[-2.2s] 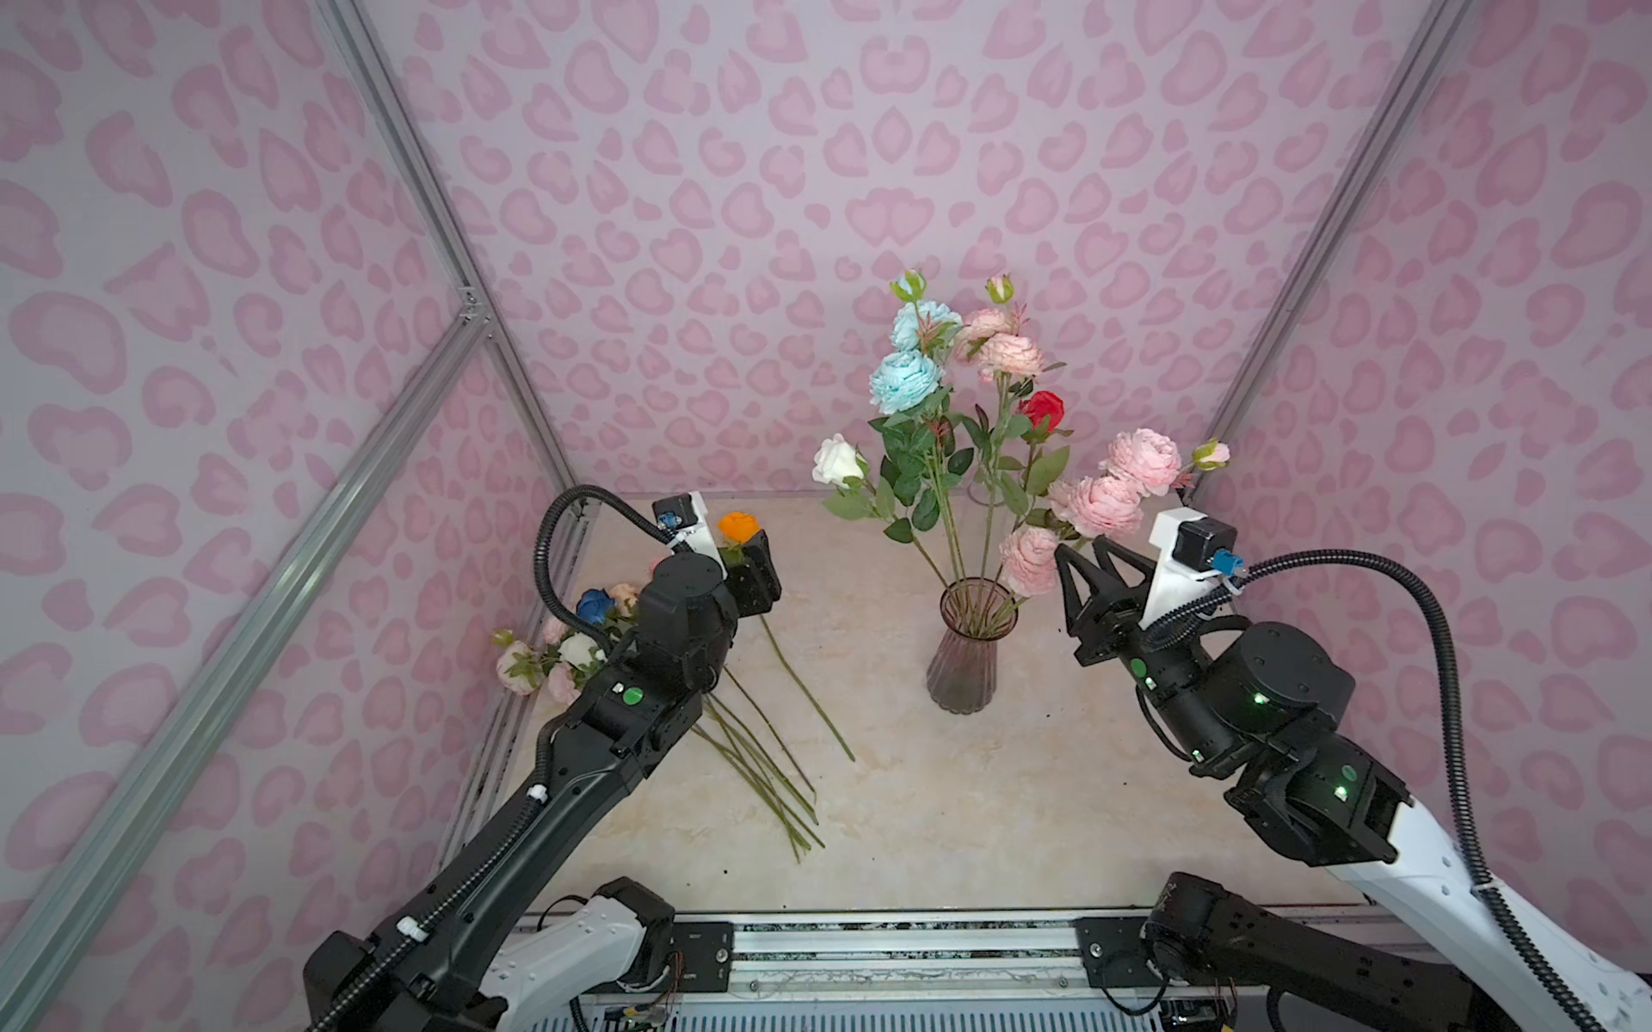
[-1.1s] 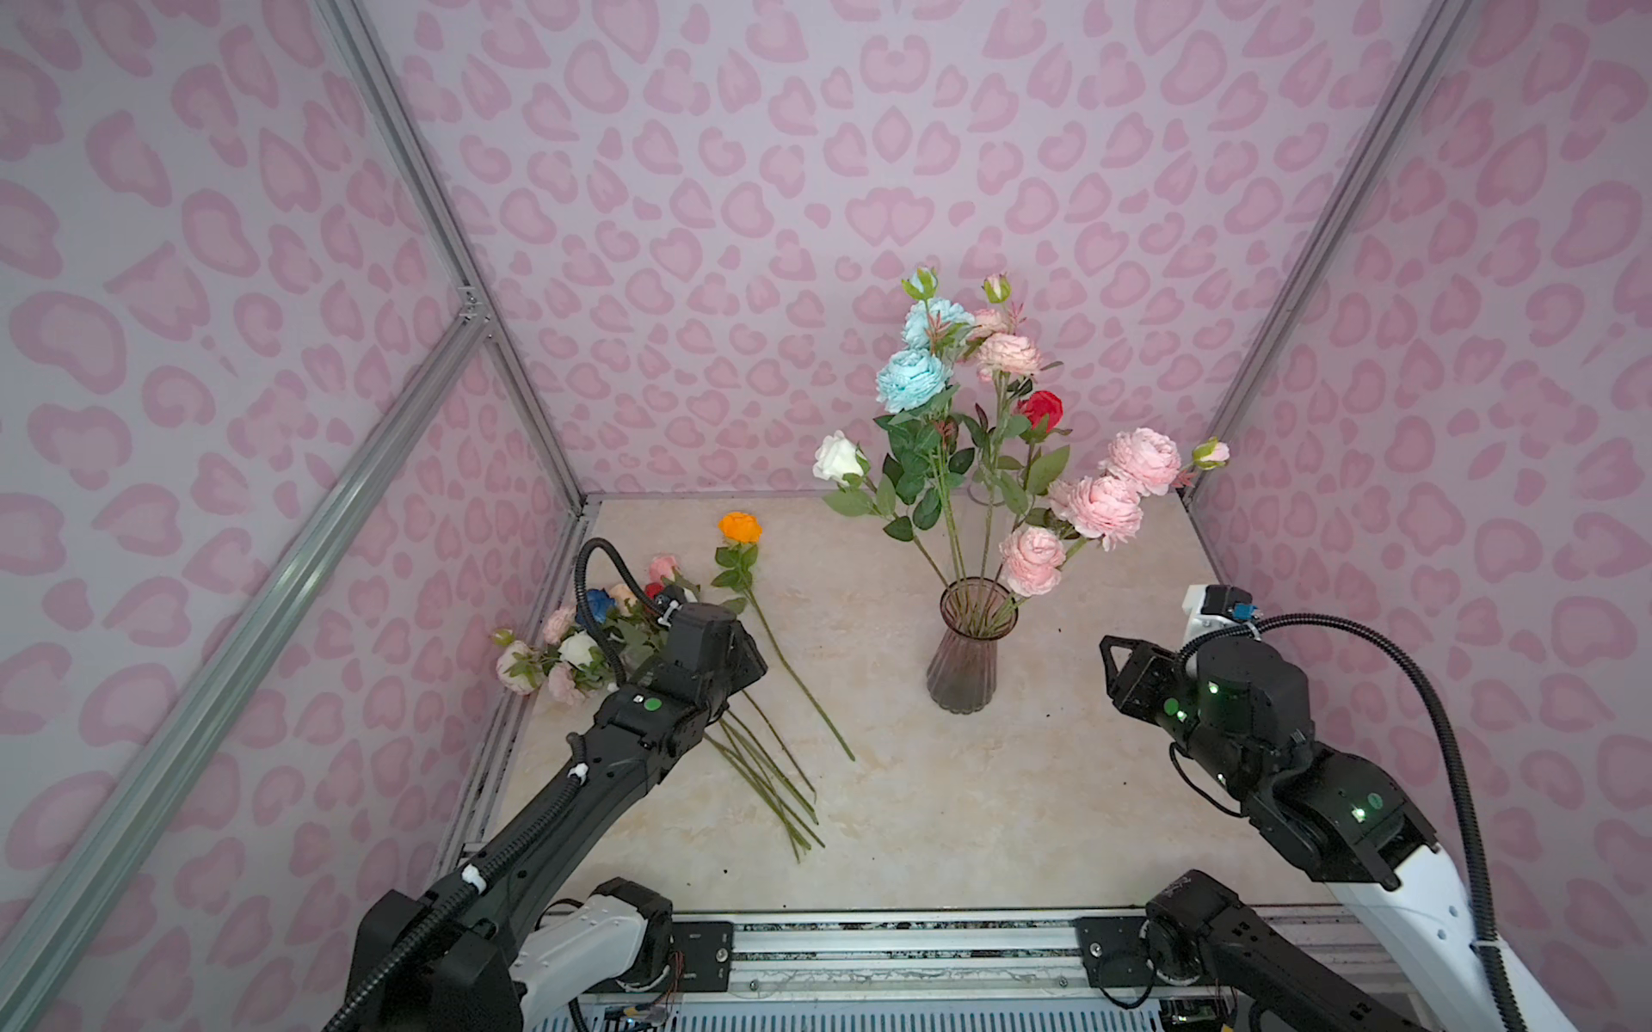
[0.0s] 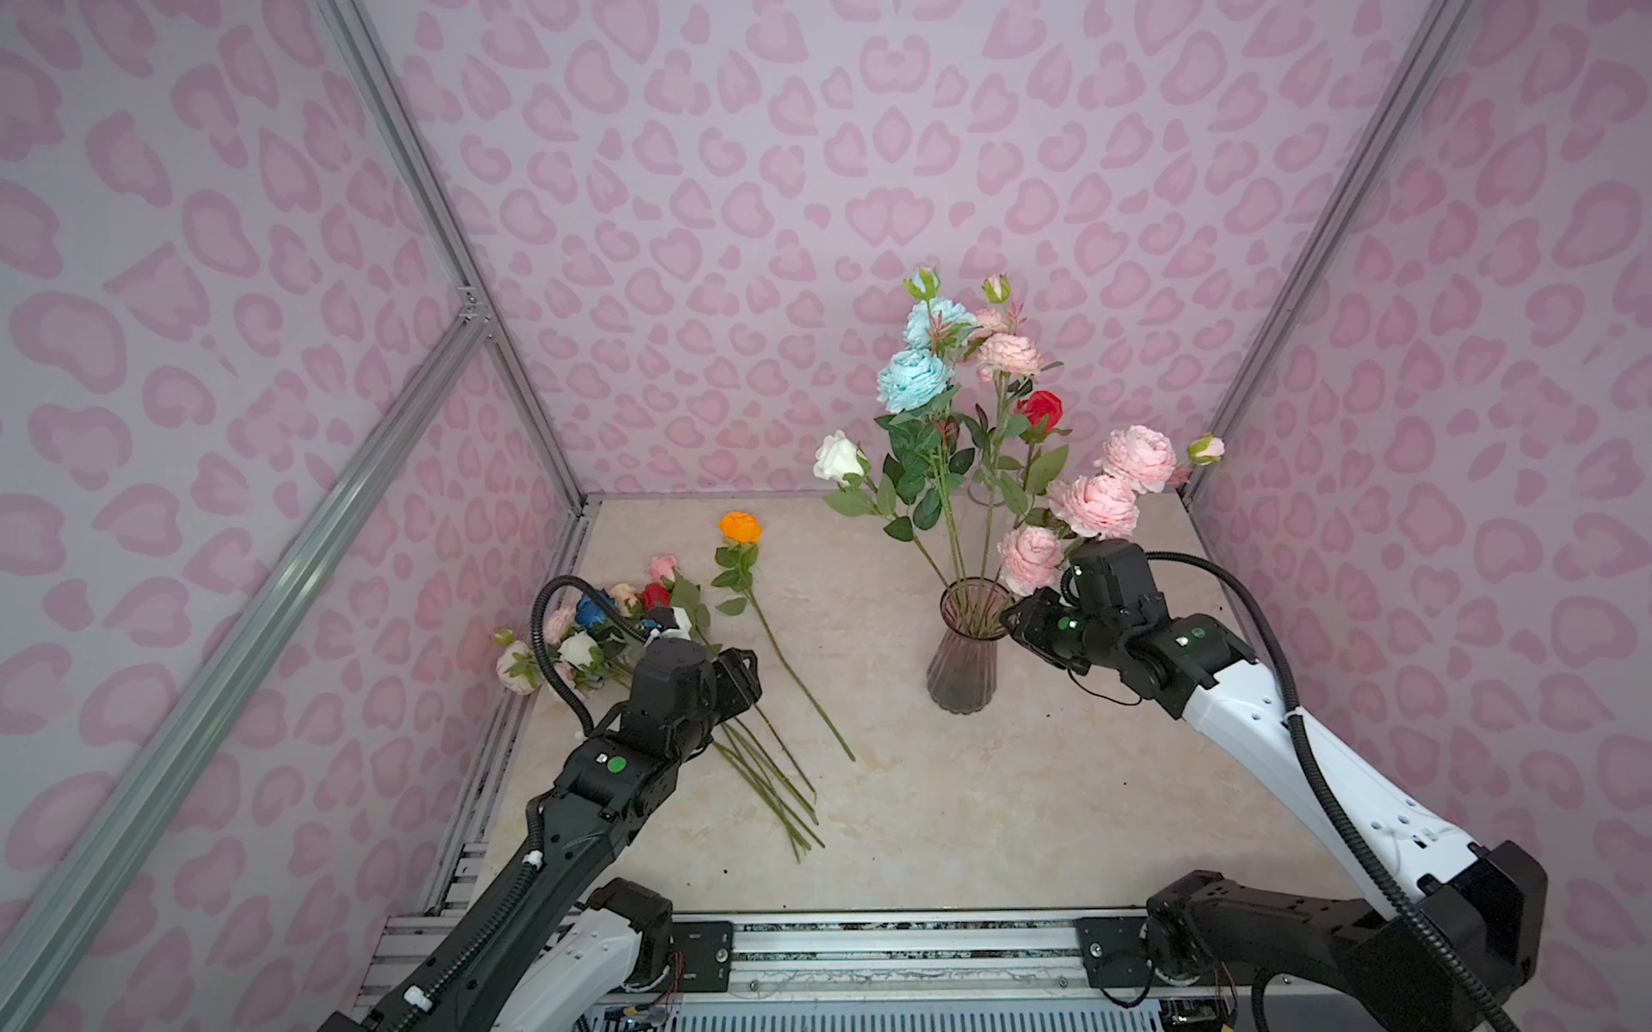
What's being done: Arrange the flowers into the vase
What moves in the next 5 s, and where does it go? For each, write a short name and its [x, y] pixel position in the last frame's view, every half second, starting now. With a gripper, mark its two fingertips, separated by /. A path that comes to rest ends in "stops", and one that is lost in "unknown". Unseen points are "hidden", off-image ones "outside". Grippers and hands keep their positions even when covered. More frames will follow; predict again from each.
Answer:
purple ribbed glass vase: [968, 648] [968, 648] [972, 641] [1016, 633] [1052, 589] [1077, 544] [1080, 521] stops
robot's right gripper: [1002, 617]/[1018, 627] [995, 616]/[1006, 622] [995, 611]/[1001, 614] [1038, 598]/[1044, 602] [1098, 574]/[1104, 579] [1119, 507]/[1123, 512] [1115, 490]/[1119, 495] [1117, 483]/[1133, 499] [1125, 512]/[1146, 533] [1073, 491]/[1096, 505] [1016, 475]/[1040, 487]

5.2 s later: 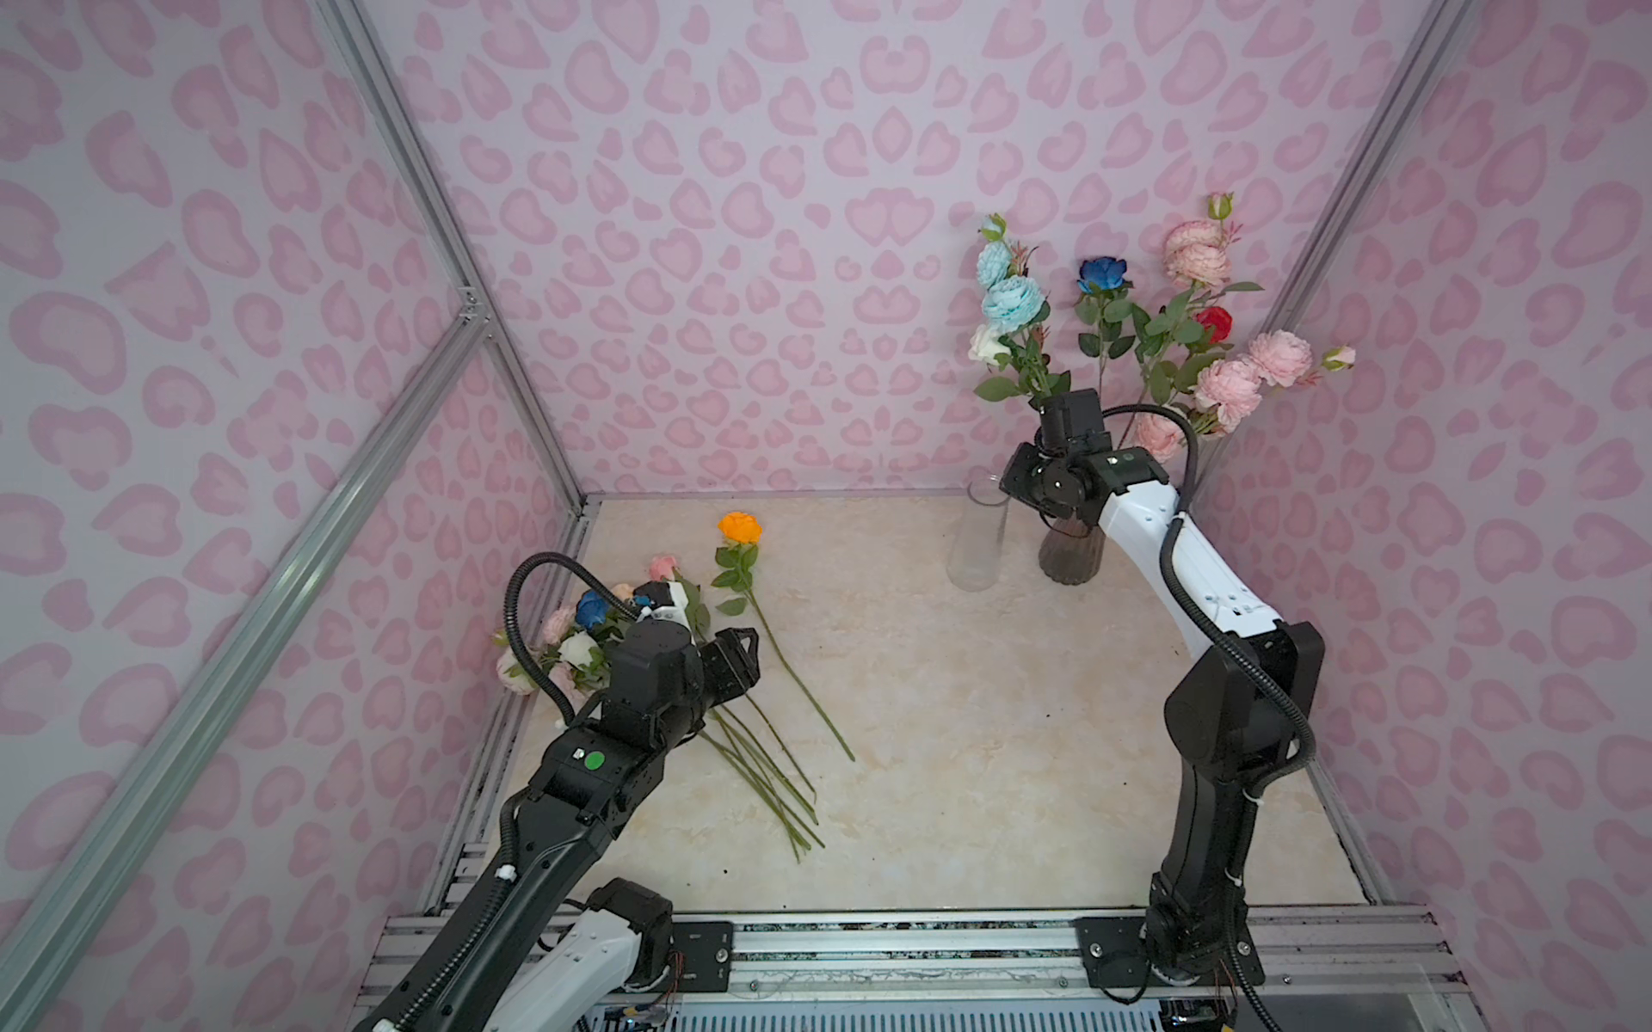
clear glass vase: [978, 534] [978, 534] [978, 534] [978, 534] [970, 528] [971, 526] [955, 537] [929, 611] [899, 646] stops
robot's right gripper: [1007, 475]/[1031, 488] [999, 475]/[1019, 486] [995, 488]/[1013, 498] [998, 492]/[1009, 498] [1003, 497]/[1010, 500] [1003, 503]/[1008, 505] [987, 512]/[991, 513] [957, 578]/[962, 577] [923, 607]/[927, 606] [921, 612]/[939, 607] [928, 576]/[954, 568]

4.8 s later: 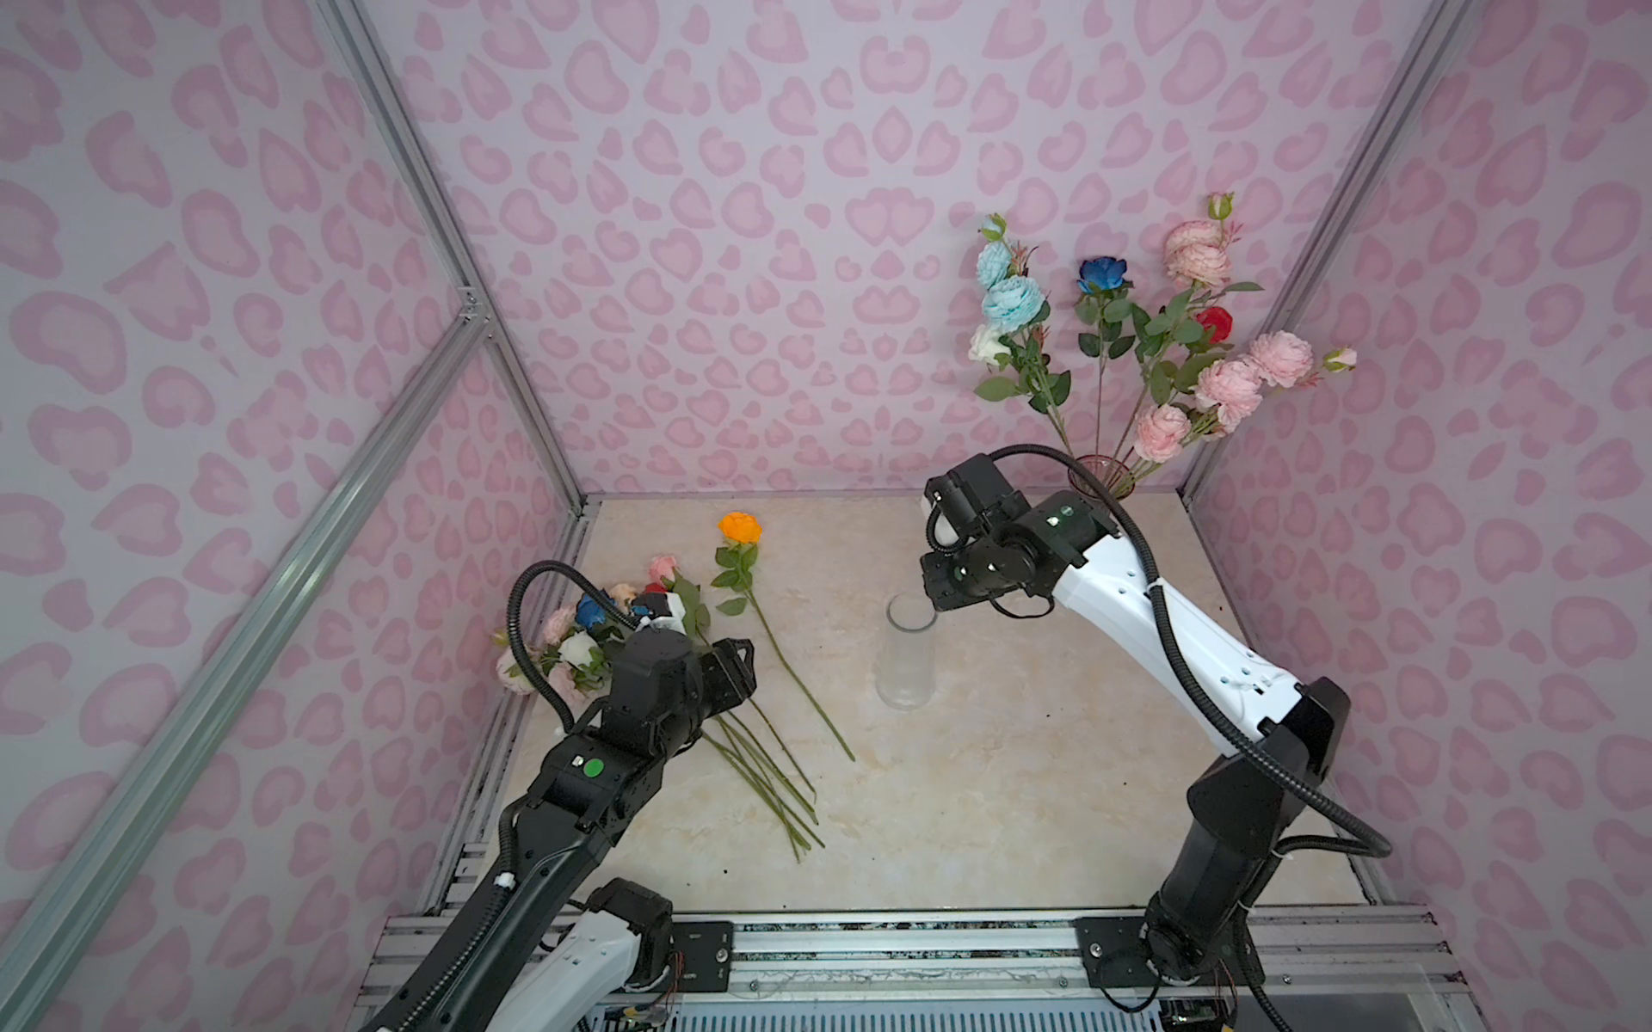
pink rose: [715, 648] [715, 648] [726, 644] [738, 599] [787, 533] [899, 525] [888, 520] [903, 503] [984, 385] [977, 425] [929, 522]
robot's left gripper: [711, 661]/[750, 645] [720, 692]/[754, 671] [738, 691]/[754, 680] [758, 648]/[760, 647] [811, 599]/[813, 599] [866, 633]/[869, 635] [865, 633]/[868, 635] [825, 618]/[865, 638] [702, 645]/[749, 634] [702, 649]/[753, 635] [724, 641]/[776, 628]
robot's right gripper: [928, 590]/[952, 583] [963, 627]/[989, 618] [1017, 638]/[1040, 632] [1029, 630]/[1050, 625] [971, 627]/[1003, 615] [883, 601]/[905, 586] [866, 575]/[872, 571] [877, 549]/[878, 549] [959, 443]/[961, 443] [952, 482]/[953, 482] [922, 536]/[939, 534]

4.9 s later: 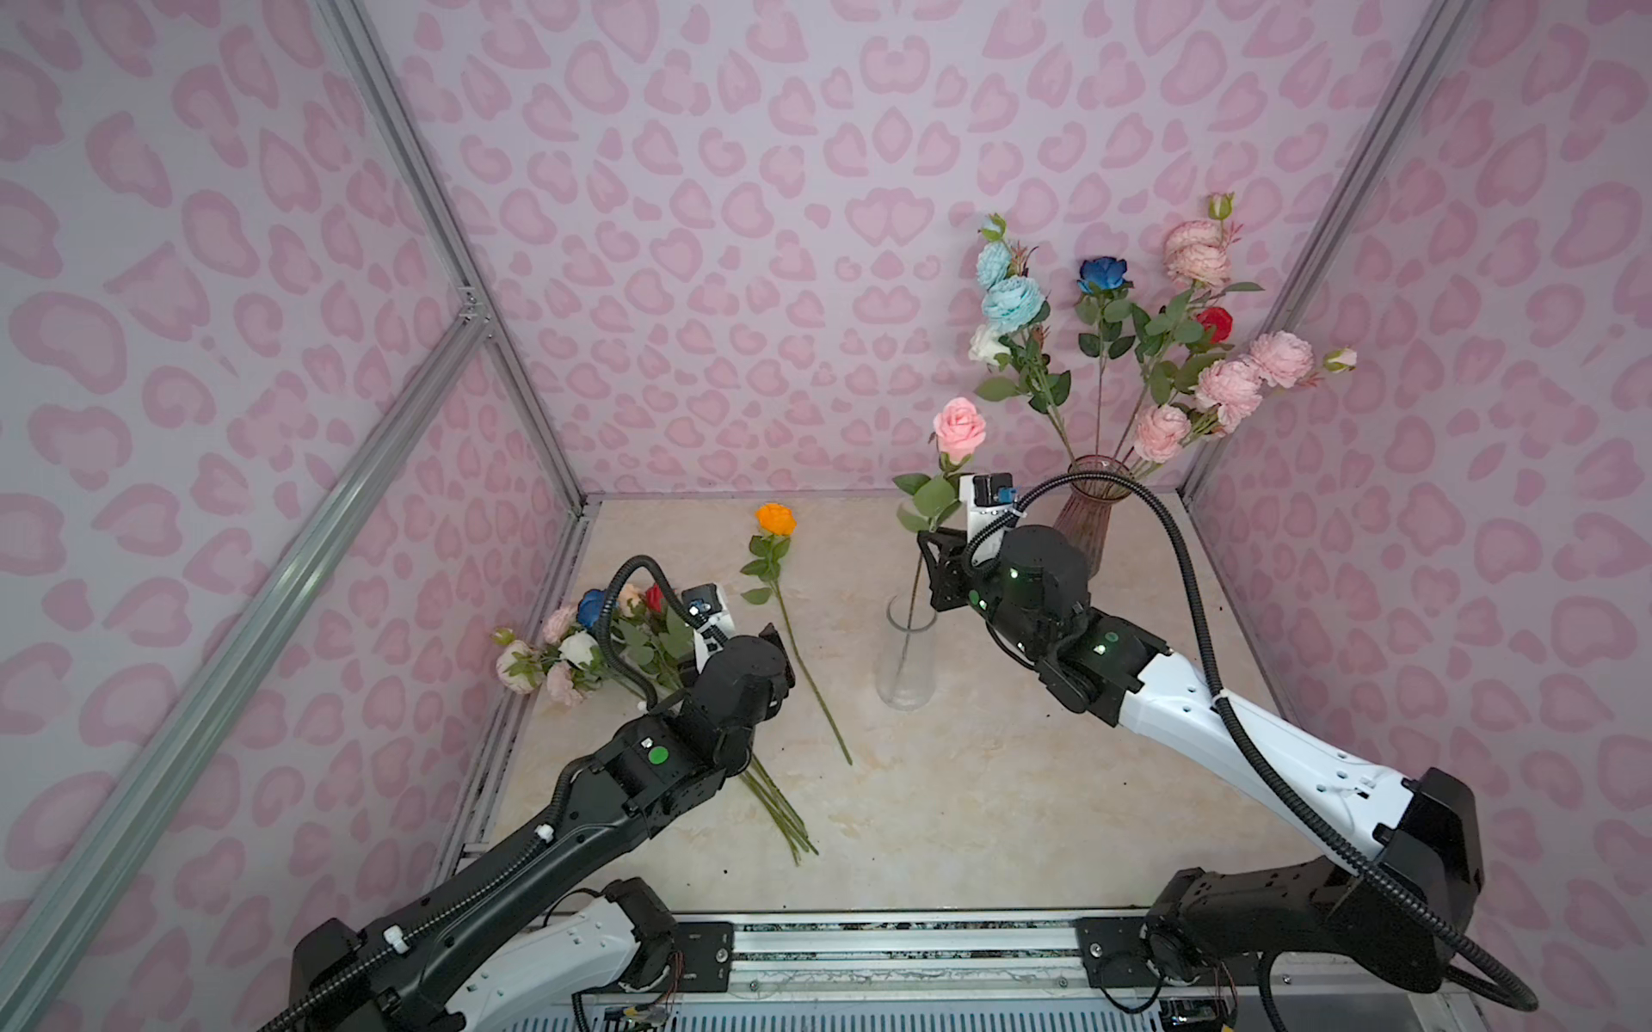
orange rose: [787, 606] [787, 606] [787, 606] [785, 573] [781, 532] [816, 489] [867, 490] [885, 462] [895, 415] [893, 398] [862, 480]
robot's left gripper: [719, 641]/[772, 628] [731, 634]/[779, 619] [769, 634]/[802, 622] [801, 649]/[806, 647] [770, 606]/[773, 605] [801, 601]/[803, 602] [841, 621]/[843, 622] [817, 613]/[845, 629] [735, 637]/[771, 639] [726, 644]/[763, 644] [722, 656]/[763, 654]
robot's right gripper: [922, 533]/[937, 530] [927, 546]/[952, 541] [986, 616]/[1017, 609] [1012, 653]/[1036, 650] [990, 642]/[1013, 637] [926, 602]/[953, 587] [829, 578]/[851, 563] [838, 554]/[841, 553] [910, 451]/[913, 450] [883, 445]/[885, 444] [875, 526]/[880, 523]

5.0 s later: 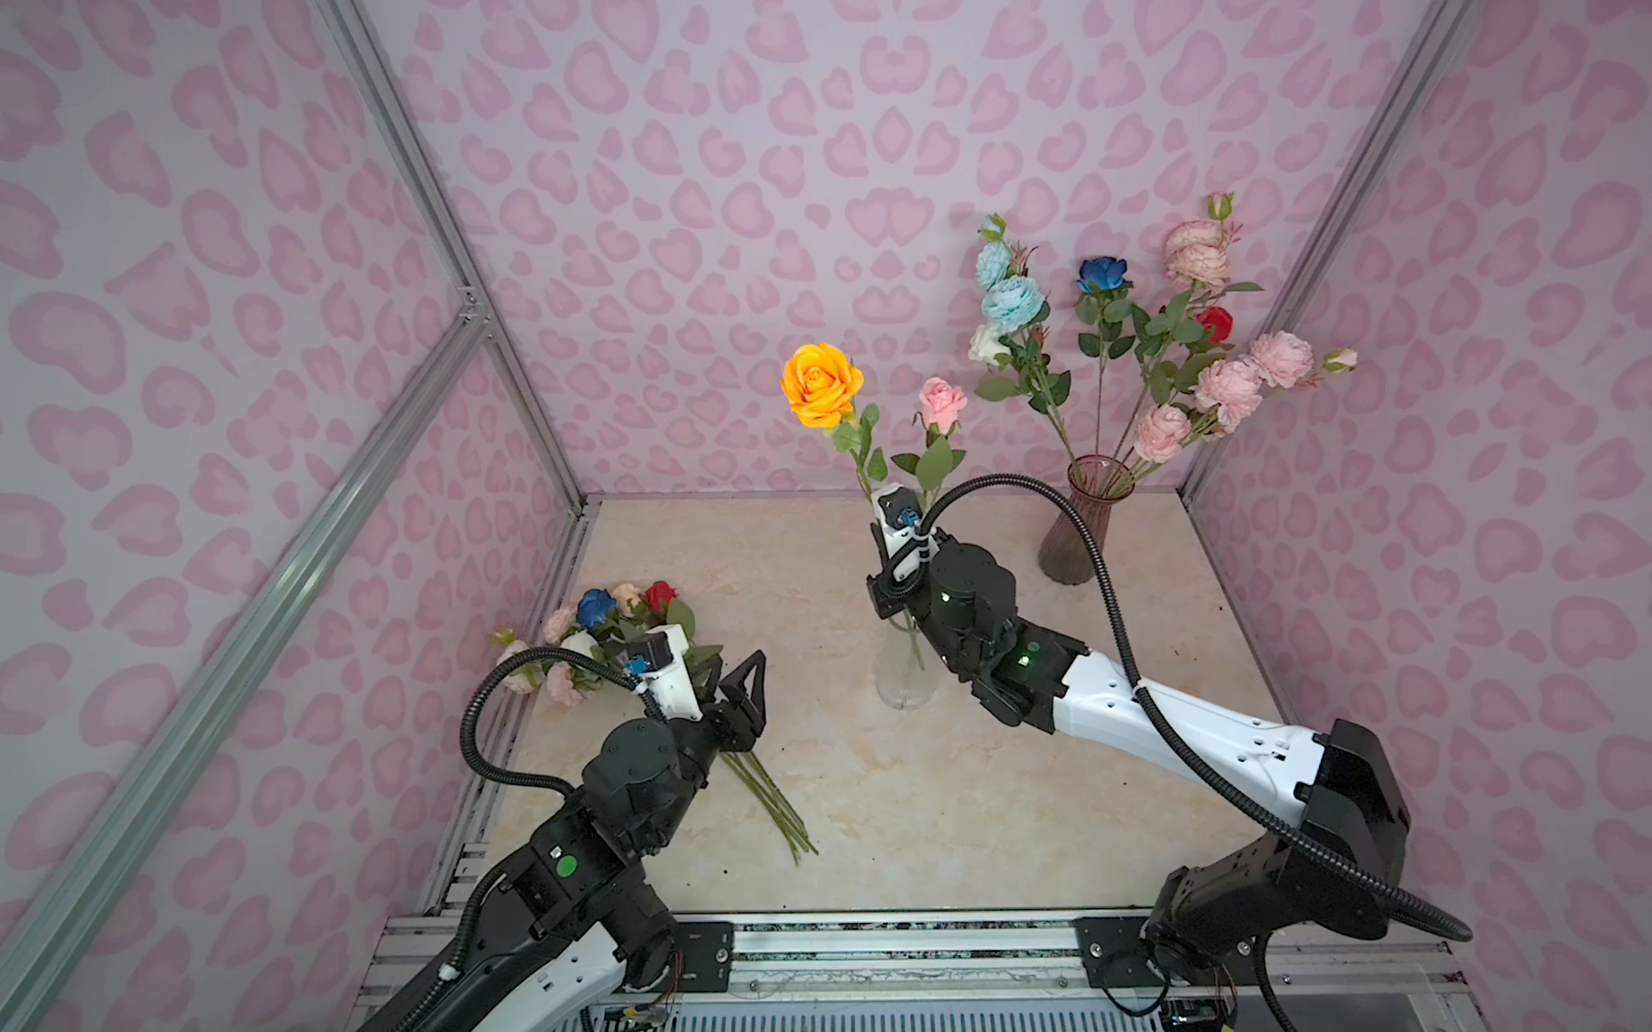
pink rose: [924, 508] [916, 508] [901, 508] stops
orange rose: [862, 480] [870, 521] [849, 511] [841, 515] stops
red rose: [713, 689] [713, 689] [713, 689] [713, 689] [713, 689] [713, 689] [725, 678] [738, 642] [743, 580] [798, 557] [838, 552]
robot's left gripper: [722, 656]/[763, 654] [729, 659]/[769, 655] [729, 664]/[770, 658] [700, 677]/[739, 661] [705, 688]/[715, 682] [695, 693]/[708, 685] [717, 688]/[720, 687] [738, 649]/[741, 648] [697, 601]/[700, 600] [798, 612]/[800, 614] [842, 611]/[845, 613]
robot's right gripper: [875, 526]/[879, 523] [890, 546]/[898, 543] [893, 550]/[918, 541] [922, 562]/[949, 553] [980, 594]/[1002, 588] [1008, 608]/[1035, 603] [1007, 611]/[1034, 606] [1011, 608]/[1038, 603] [948, 596]/[978, 581] [877, 585]/[903, 561] [833, 593]/[847, 577]

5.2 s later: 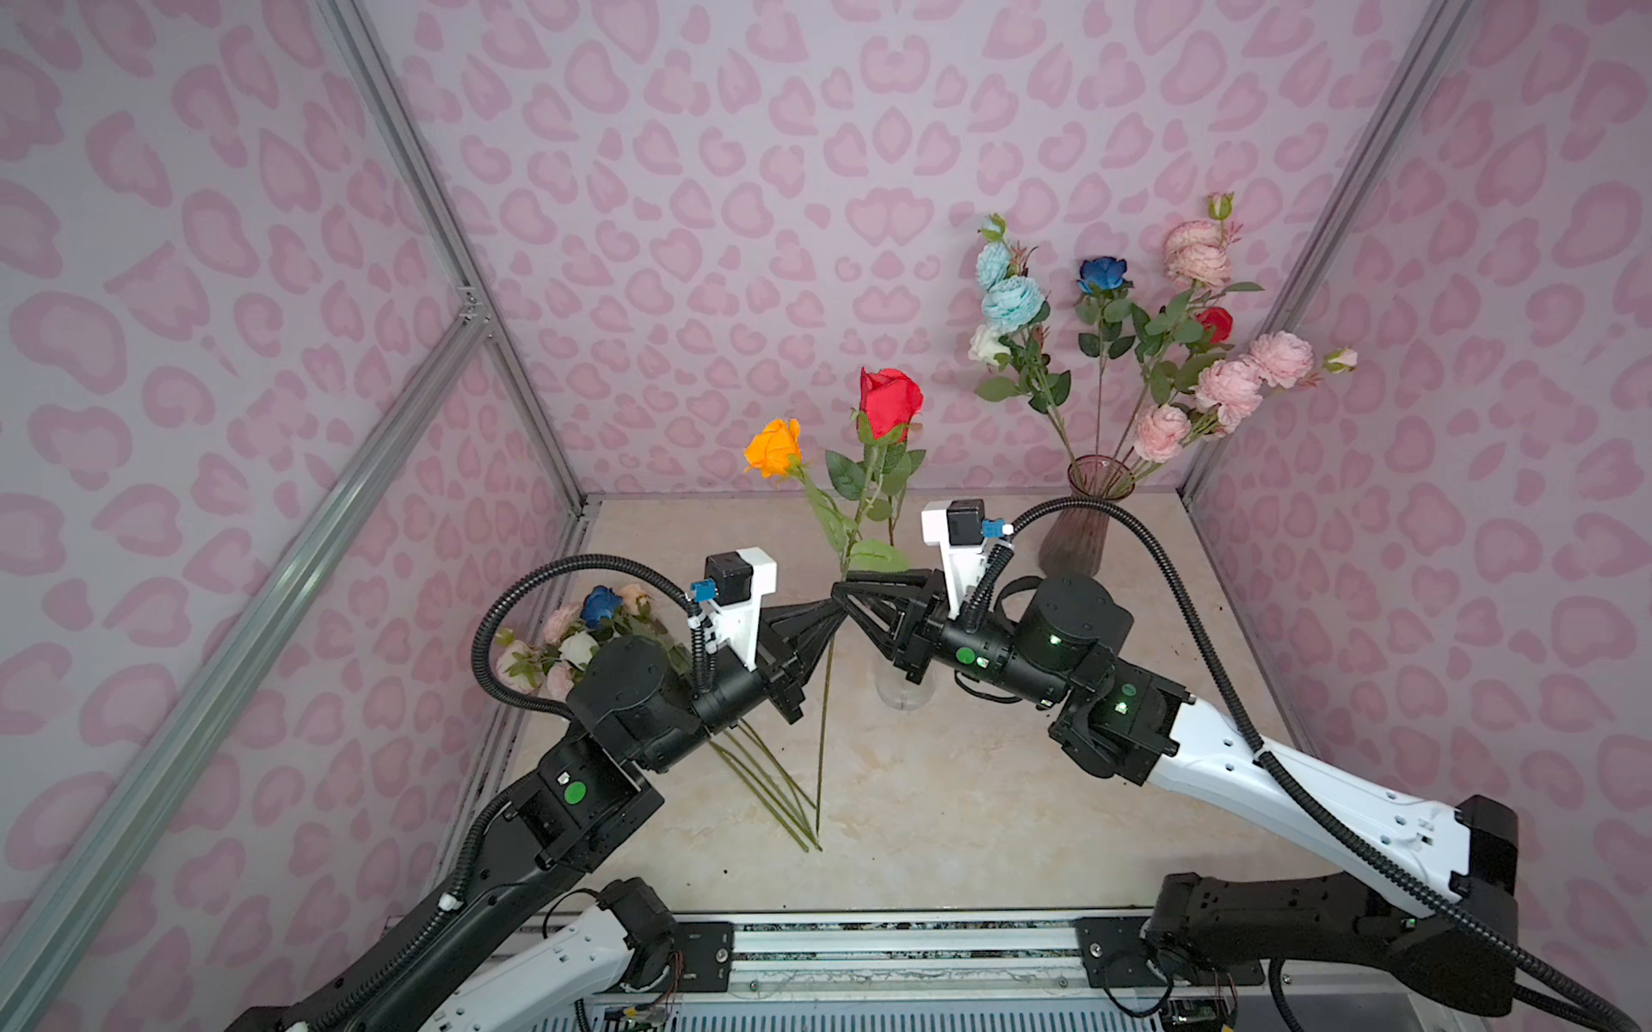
red rose: [854, 550] [875, 531] [1071, 421] [1036, 411] [964, 479] [927, 509] stops
white rose: [674, 722] [674, 722] [674, 722] [674, 722] [674, 722] [674, 722] [674, 722] [674, 722] [674, 722] [679, 712] [702, 658]
robot's left gripper: [845, 605]/[847, 607] [820, 596]/[846, 617] [703, 656]/[739, 646] [706, 654]/[741, 641] [709, 660]/[744, 647] [710, 662]/[746, 649] [706, 670]/[741, 654] [661, 723]/[679, 704] [670, 729]/[680, 715] [680, 705]/[682, 703] [705, 645]/[708, 643]
robot's right gripper: [834, 590]/[842, 580] [855, 571]/[856, 571] [1024, 456]/[1025, 456] [1011, 422]/[1013, 422] [923, 515]/[928, 514] [916, 549]/[934, 545] [944, 551]/[969, 546] [986, 596]/[1009, 591] stops

